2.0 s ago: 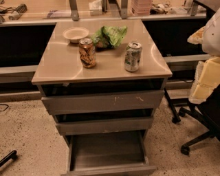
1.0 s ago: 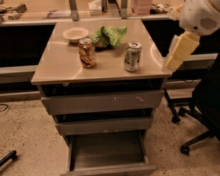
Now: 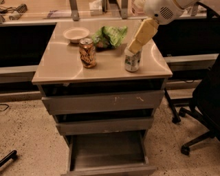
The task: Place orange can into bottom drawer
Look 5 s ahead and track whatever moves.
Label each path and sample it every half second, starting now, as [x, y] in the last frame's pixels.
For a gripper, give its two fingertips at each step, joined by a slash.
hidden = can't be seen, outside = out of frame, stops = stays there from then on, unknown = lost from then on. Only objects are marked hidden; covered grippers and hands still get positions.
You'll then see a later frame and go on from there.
robot gripper with yellow fingers: [128, 53]/[135, 3] [120, 54]/[127, 5] [107, 53]/[112, 9] [97, 54]/[101, 15] [90, 57]/[94, 20] [88, 59]/[93, 23] [87, 62]/[91, 27] [85, 61]/[89, 31] [82, 57]/[84, 39] [82, 55]/[83, 40] [81, 56]/[82, 41]

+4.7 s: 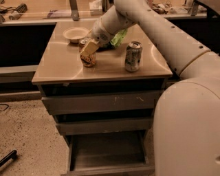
orange can: [87, 53] [86, 54] [86, 58] [86, 62] [87, 66] [85, 85] [84, 104] [83, 117] [84, 118] [93, 131] [102, 145]
robot gripper with yellow fingers: [81, 55]/[83, 40] [80, 56]/[82, 42] [80, 61]/[82, 44] [80, 66]/[82, 48] [81, 70]/[82, 51] [79, 90]/[81, 70] [78, 110]/[79, 89] [77, 123]/[79, 102] [77, 123]/[79, 102] [87, 138]/[87, 119] [98, 152]/[97, 134]

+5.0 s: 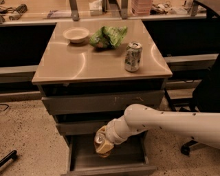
orange can: [102, 145] [103, 145] [106, 144] [110, 143] [112, 143] [114, 145] [117, 147] [117, 147] [116, 149] stops
robot gripper with yellow fingers: [98, 152]/[97, 134] [98, 152]/[97, 134] [102, 151]/[101, 134] [107, 149]/[105, 133] [109, 149]/[107, 134] [111, 152]/[110, 137] [114, 155]/[113, 142] [114, 155]/[113, 142] [114, 157]/[112, 144] stops

